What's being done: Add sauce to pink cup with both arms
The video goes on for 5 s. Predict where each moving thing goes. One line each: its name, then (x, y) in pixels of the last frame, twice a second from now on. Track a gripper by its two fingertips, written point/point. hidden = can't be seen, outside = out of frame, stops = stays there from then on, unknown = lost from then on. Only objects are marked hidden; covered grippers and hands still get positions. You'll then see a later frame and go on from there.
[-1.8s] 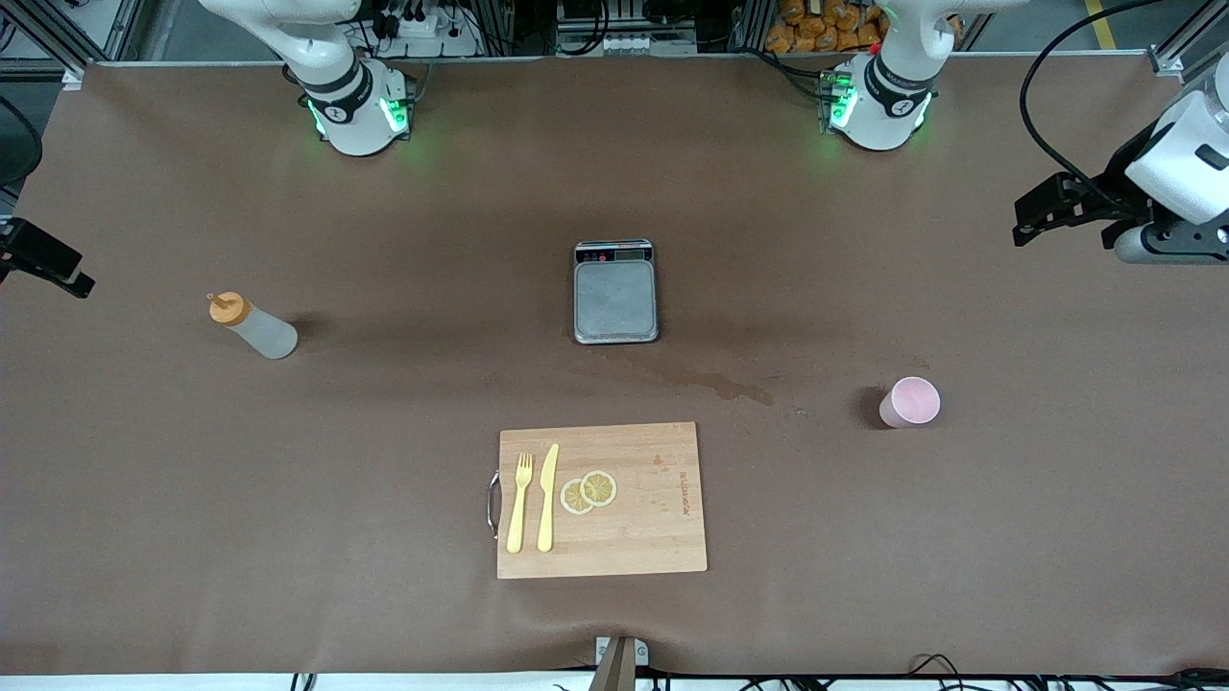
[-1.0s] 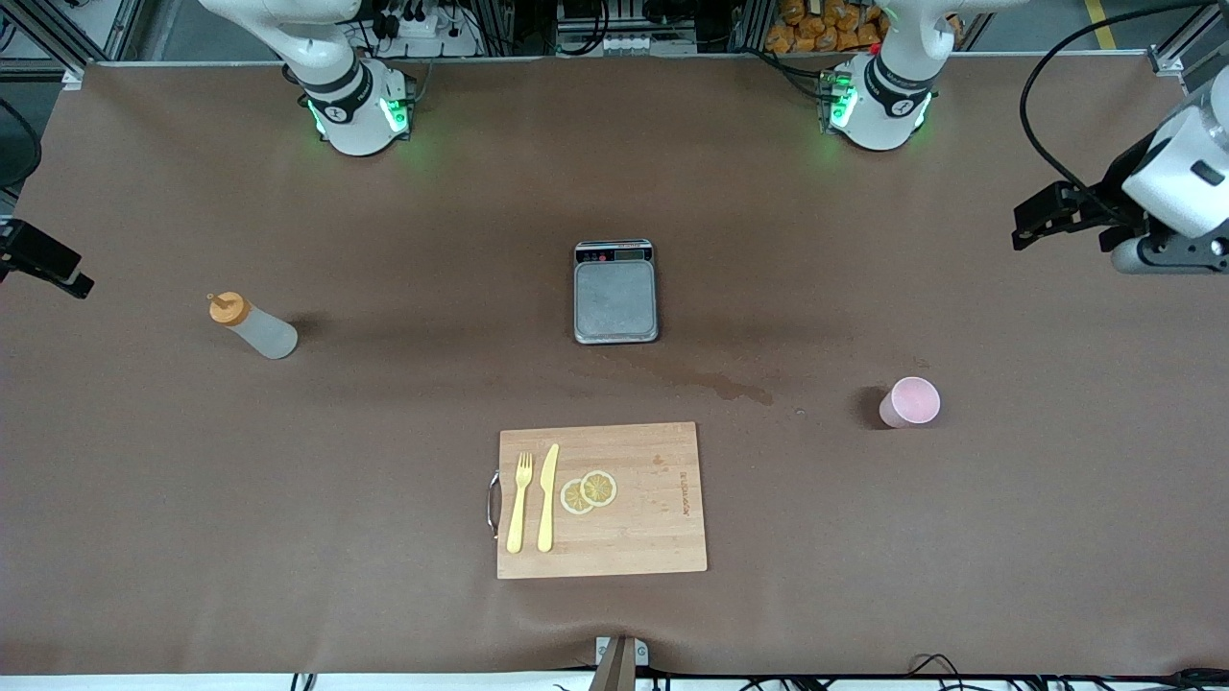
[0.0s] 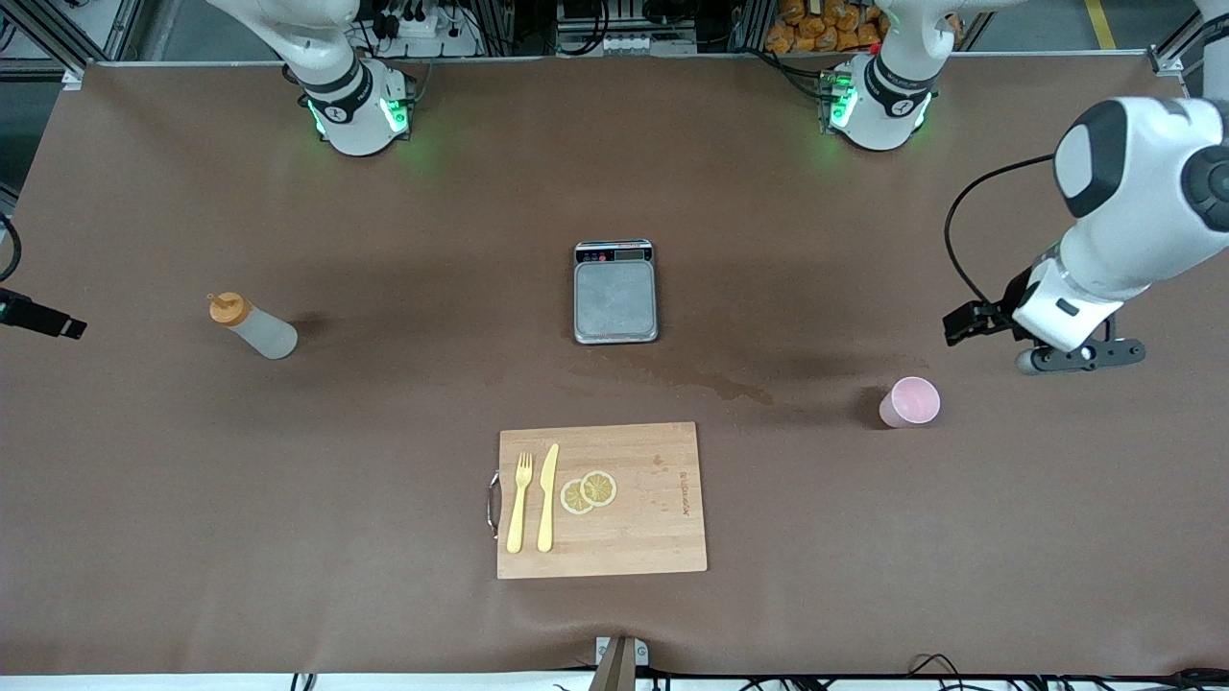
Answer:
pink cup: (910, 403) (910, 403) (910, 403) (910, 403) (900, 399) (867, 387) (834, 375) (775, 351) (686, 305) (638, 284) (621, 288)
robot's left gripper: (951, 339)/(1012, 333) (938, 383)/(993, 377) (928, 404)/(980, 397) (920, 405)/(965, 398) (920, 403)/(944, 400) (920, 403)/(922, 403) (897, 390)/(899, 390) (793, 351)/(795, 351) (704, 299)/(706, 299) (661, 277)/(662, 276) (638, 277)/(639, 277)
robot's right gripper: (17, 308)/(79, 330) (66, 289)/(102, 328) (113, 295)/(128, 339) (178, 304)/(181, 350) (203, 306)/(206, 352) (228, 309)/(232, 354) (253, 307)/(258, 350) (263, 310)/(267, 340) (258, 315)/(261, 339) (245, 318)/(252, 343) (243, 316)/(252, 342)

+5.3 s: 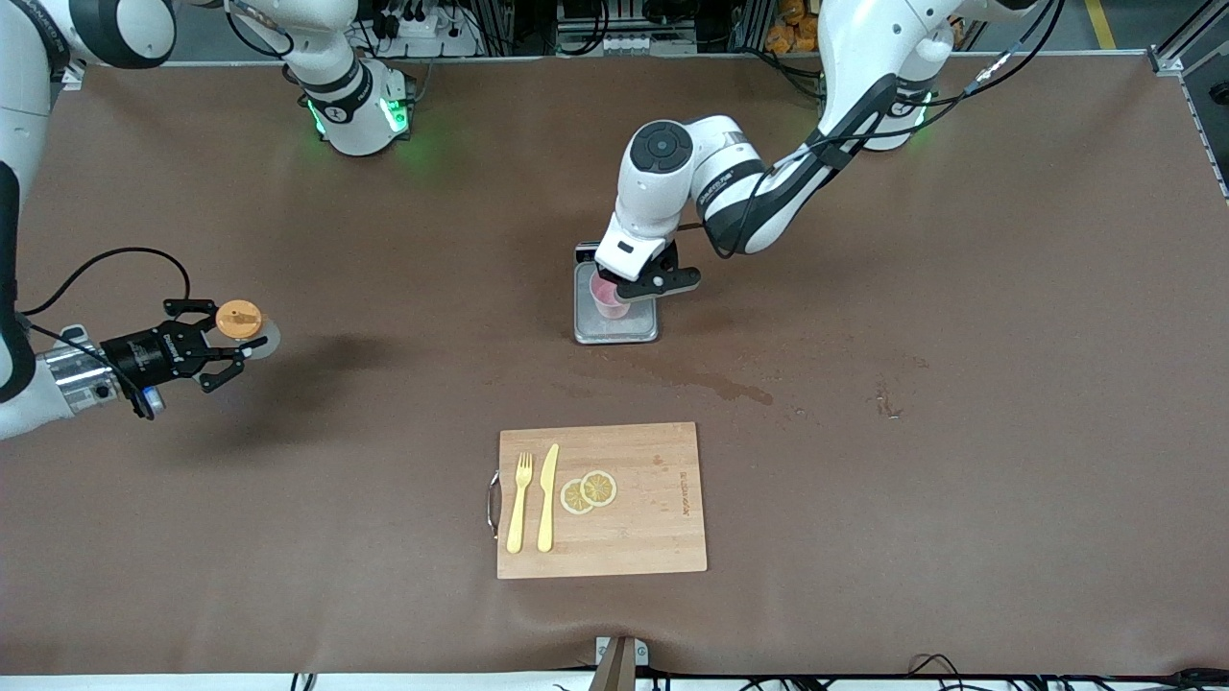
sauce bottle with orange cap: (246, 328) (248, 319) (267, 321) (331, 318) (395, 316) (445, 309) (481, 299) (500, 284) (501, 280) (467, 282) (390, 284)
robot's left gripper: (631, 285)/(632, 284) (621, 289)/(638, 285) (606, 295)/(655, 283) (656, 314)/(708, 294) (738, 351)/(796, 333) (822, 373)/(886, 364) (878, 372)/(947, 363) (921, 360)/(995, 353) (932, 337)/(1009, 336) (1008, 306)/(1087, 312) (998, 280)/(1080, 287)
robot's right gripper: (255, 311)/(267, 337) (256, 304)/(270, 331) (279, 301)/(293, 328) (331, 298)/(342, 326) (397, 294)/(405, 321) (456, 285)/(457, 312) (480, 279)/(478, 304) (489, 263)/(486, 288) (487, 262)/(485, 287) (458, 266)/(461, 292) (389, 266)/(398, 293)

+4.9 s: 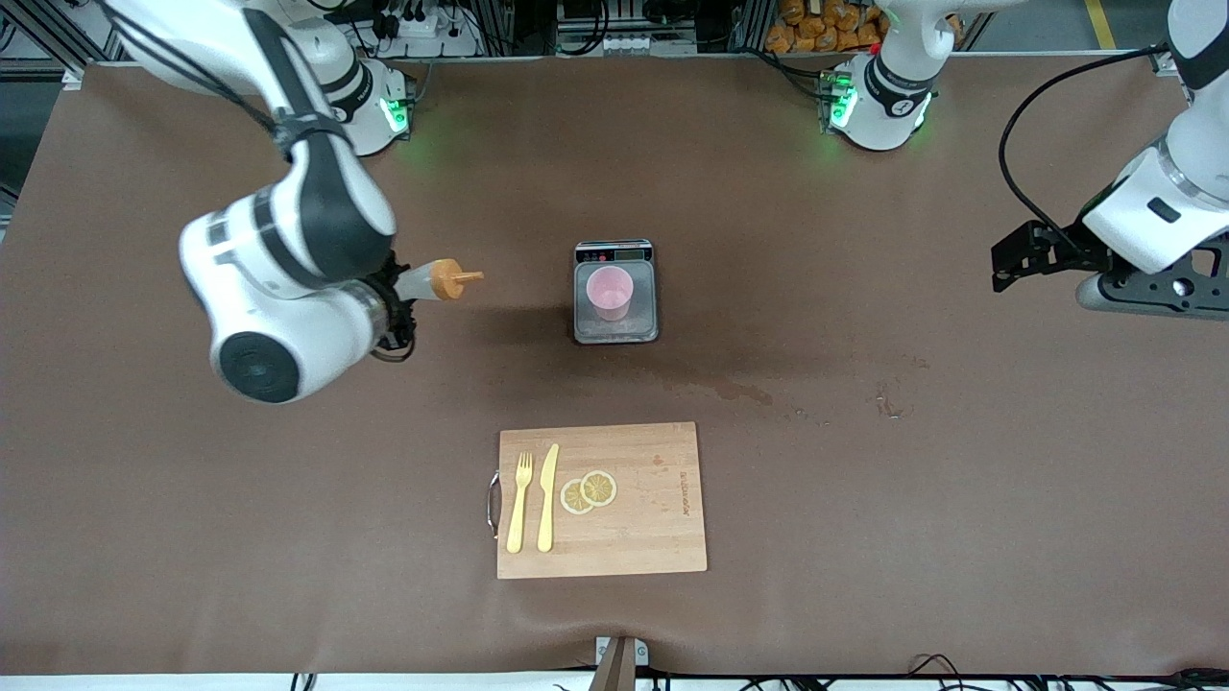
sauce bottle with orange cap: (415, 284) (322, 282) (242, 284) (243, 300) (244, 316) (240, 322) (255, 328) stops
robot's left gripper: (999, 286)/(1080, 293) (1004, 268)/(1085, 274) (1014, 251)/(1095, 255) (1008, 251)/(1089, 253) (999, 254)/(1078, 257) (1000, 257)/(1080, 260) (999, 258)/(1078, 260) (1000, 259)/(1079, 262) (1007, 254)/(1087, 256) stops
robot's right gripper: (406, 266)/(413, 293) (321, 265)/(336, 292) (242, 264)/(259, 290) (215, 279)/(228, 303) (248, 300)/(259, 321) (245, 306)/(253, 327) (254, 305)/(264, 330) (225, 300)/(242, 342) (161, 294)/(180, 339) (114, 279)/(145, 324) (50, 276)/(96, 313)

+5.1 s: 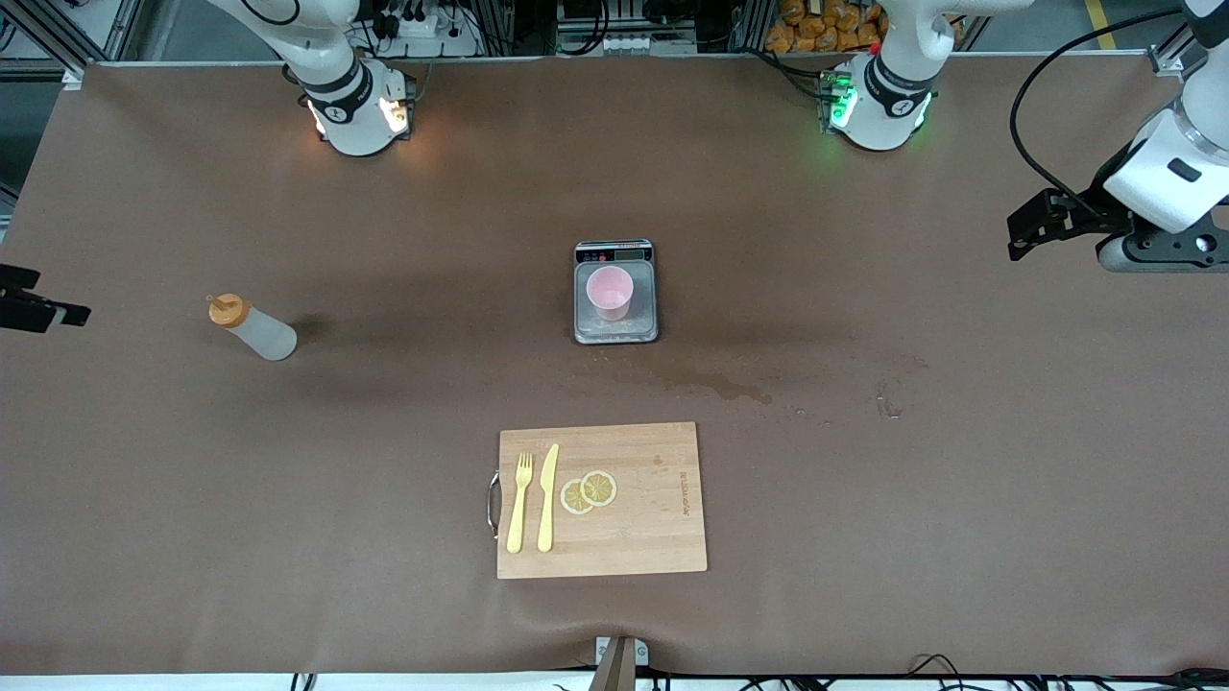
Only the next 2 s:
robot's right gripper: (40, 281)/(87, 315) (88, 288)/(145, 313) (84, 278)/(151, 299) (72, 279)/(142, 301) (66, 279)/(135, 301)

